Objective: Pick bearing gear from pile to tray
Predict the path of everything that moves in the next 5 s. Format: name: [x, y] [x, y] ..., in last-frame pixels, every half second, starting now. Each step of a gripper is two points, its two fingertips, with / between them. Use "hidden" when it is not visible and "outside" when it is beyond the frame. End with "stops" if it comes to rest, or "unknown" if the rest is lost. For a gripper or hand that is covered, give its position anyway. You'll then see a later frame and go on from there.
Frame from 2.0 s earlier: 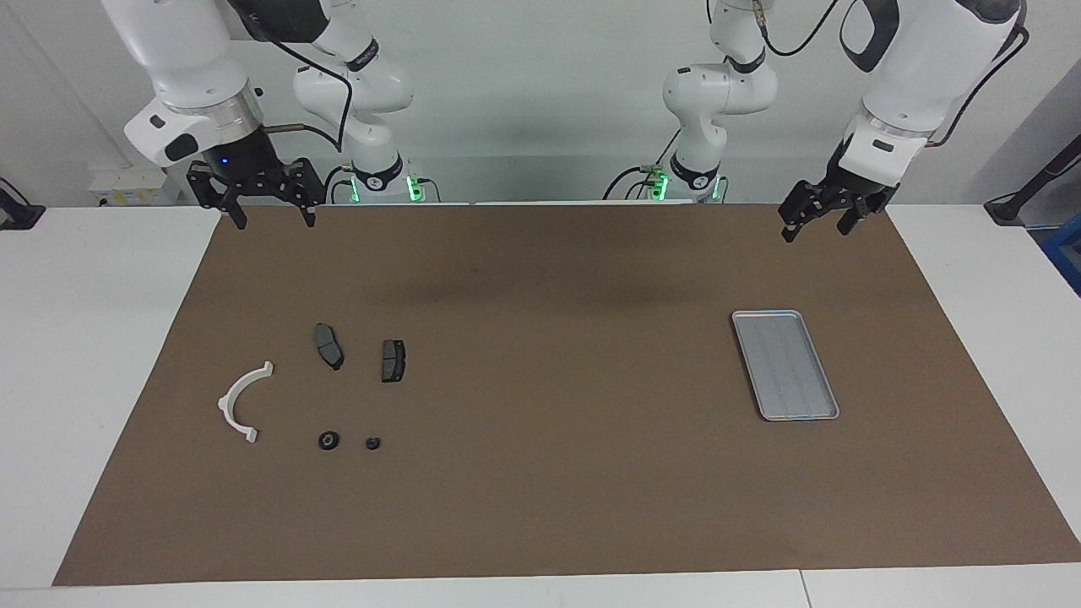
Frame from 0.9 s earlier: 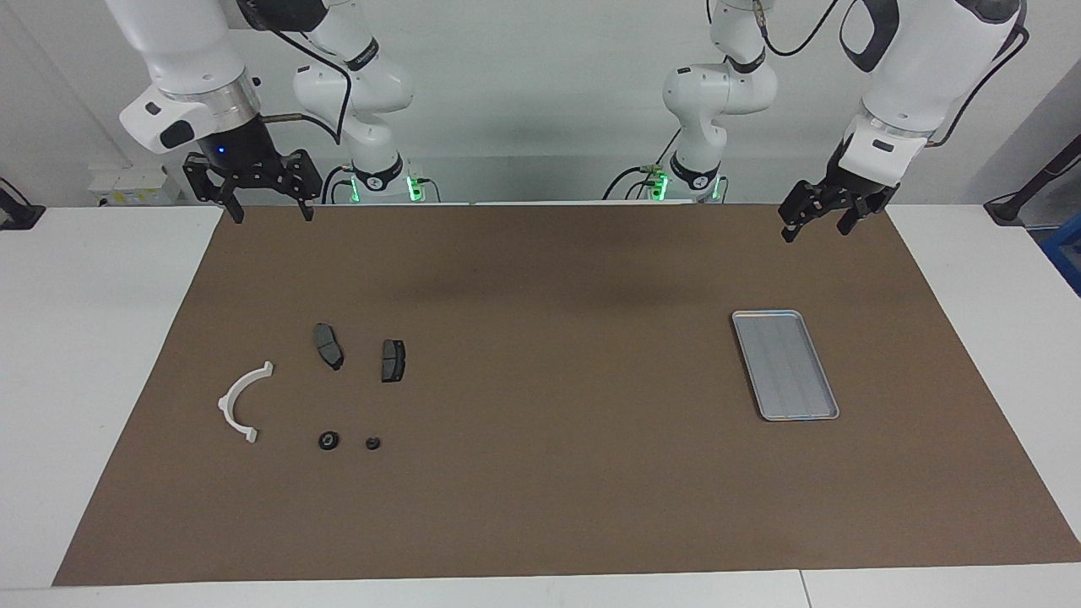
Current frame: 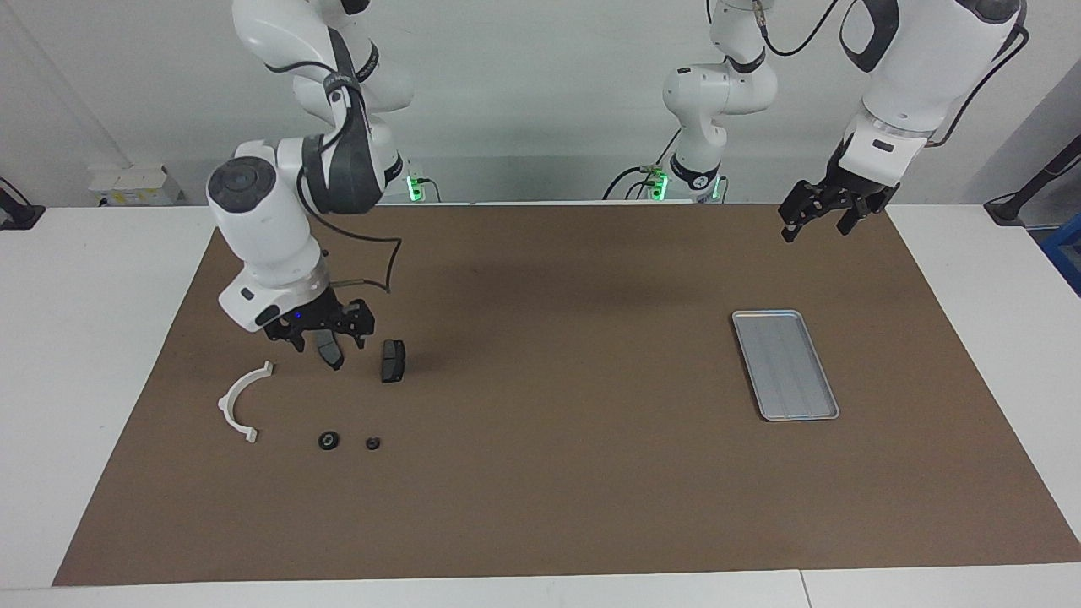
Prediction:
small black bearing gear: [373, 444] [373, 444] [373, 444] [373, 444] [373, 444] [373, 444] [371, 434] [361, 384] [494, 290] [578, 304] [590, 346]
robot's right gripper: [303, 348]/[359, 345] [334, 403]/[385, 407] [350, 427]/[397, 434] [347, 433]/[395, 440] [352, 441]/[391, 448] [359, 446]/[382, 450] [365, 447]/[377, 450] [344, 394]/[358, 396] [482, 283]/[495, 287] [581, 300]/[592, 304] [586, 351]/[597, 355]

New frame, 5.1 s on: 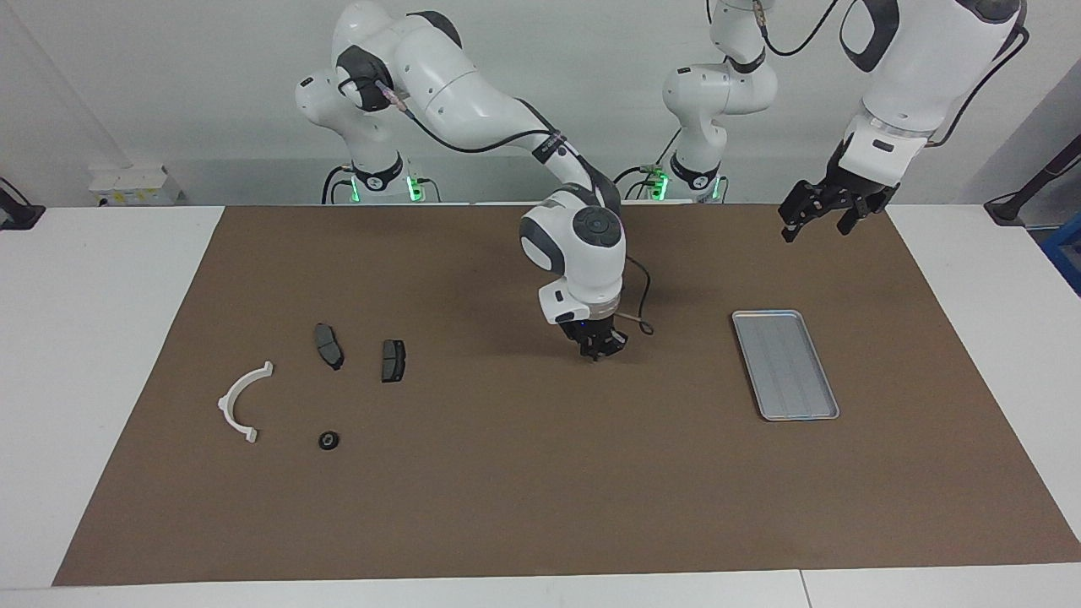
small black bearing gear: [589, 351] [588, 355] [588, 355] [588, 355] [588, 355] [588, 355] [588, 355] [587, 355] [583, 355] [590, 354] [644, 343]
larger black bearing gear: [328, 441] [328, 441] [328, 441] [328, 441] [328, 441] [328, 441] [328, 441] [328, 441] [328, 441] [327, 437] [345, 401]
robot's left gripper: [791, 237]/[842, 230] [791, 237]/[842, 230] [782, 236]/[834, 229] [711, 267]/[758, 254] [588, 345]/[630, 330] [566, 359]/[606, 345] [569, 359]/[604, 346] [570, 360]/[602, 348] [570, 361]/[601, 349] [583, 359]/[593, 355] [655, 345]/[665, 342]
robot's right gripper: [585, 354]/[595, 359] [579, 357]/[594, 364] [483, 342]/[531, 362] [291, 369]/[348, 375] [289, 417]/[340, 423] [295, 434]/[345, 440] [300, 439]/[349, 444] [306, 440]/[350, 444] [317, 442]/[337, 444] [317, 440]/[336, 442] [309, 411]/[328, 413]

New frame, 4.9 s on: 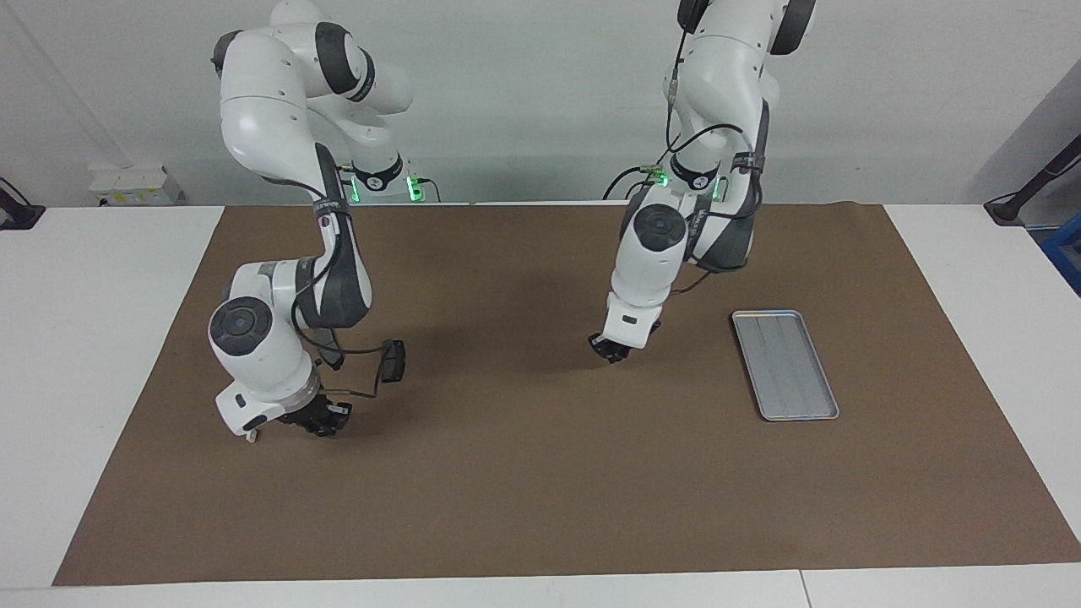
small black bearing gear: [606, 353] [736, 319] [778, 322] [775, 327] [771, 332] stops
larger black bearing gear: [324, 429] [396, 332] [558, 291] [572, 315] [582, 340] [589, 358] stops
robot's left gripper: [613, 359]/[623, 354] [744, 326]/[756, 324] [779, 333]/[789, 332] [769, 334]/[780, 334] [762, 338]/[775, 337] [751, 341]/[793, 338] [642, 345]/[682, 332] [570, 361]/[608, 345] [576, 363]/[612, 348] [580, 365]/[611, 350] [587, 366]/[602, 358]
robot's right gripper: [312, 428]/[331, 430] [377, 329]/[398, 332] [548, 288]/[566, 295] [585, 341]/[600, 349] [582, 359]/[597, 366] [557, 353]/[591, 373] [475, 372]/[520, 393] [407, 375]/[458, 387] [317, 372]/[376, 367] [250, 286]/[314, 281] [241, 231]/[306, 228]

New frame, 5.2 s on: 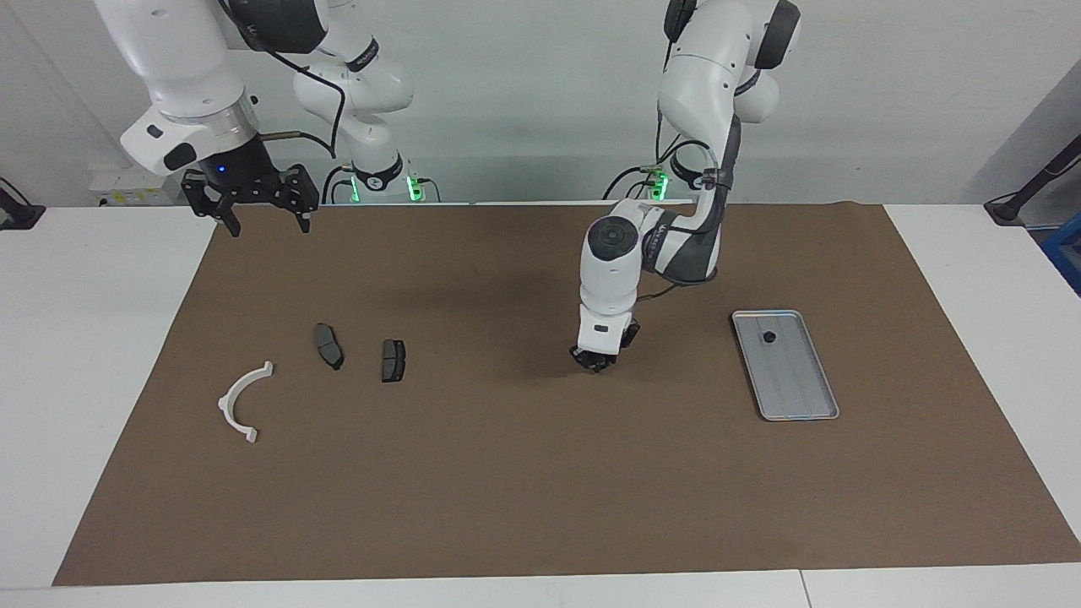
larger black bearing gear: [589, 360] [701, 353] [734, 358] [767, 362] [784, 367] [785, 372] stops
robot's left gripper: [596, 369]/[609, 361] [713, 360]/[728, 354] [779, 357]/[796, 354] [784, 369]/[800, 366] [782, 381]/[798, 378] [776, 381]/[806, 375] [808, 329]/[854, 317] [815, 286]/[862, 274] [802, 278]/[850, 267] [800, 254]/[849, 244] [787, 254]/[837, 246]

